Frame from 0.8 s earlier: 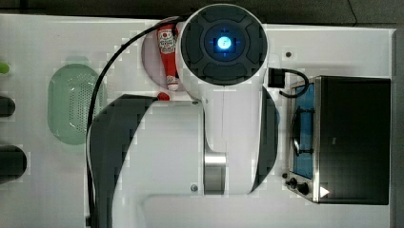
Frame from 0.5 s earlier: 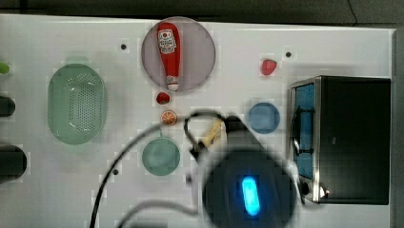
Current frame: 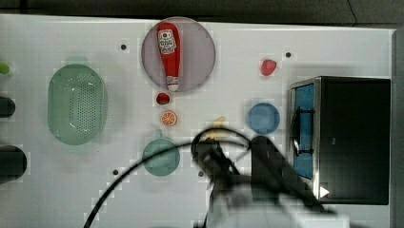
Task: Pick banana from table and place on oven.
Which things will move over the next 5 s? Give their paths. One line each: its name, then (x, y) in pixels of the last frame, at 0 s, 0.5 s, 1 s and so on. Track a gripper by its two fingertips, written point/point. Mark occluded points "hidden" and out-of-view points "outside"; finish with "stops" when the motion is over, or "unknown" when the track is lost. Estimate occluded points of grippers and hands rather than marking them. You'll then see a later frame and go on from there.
yellow peeled banana: (213, 134) hidden hidden (213, 134) hidden hidden hidden hidden (259, 92) (313, 110) (357, 130)
gripper: (248, 193)/(215, 152) (224, 147)/(201, 120) (223, 149)/(206, 127) (225, 142)/(208, 120) (222, 155)/(206, 135) (211, 143)/(204, 135) (215, 140)/(210, 134) (219, 141)/(212, 132) (243, 127)/(233, 114) (297, 134)/(290, 122) (374, 163)/(365, 153)

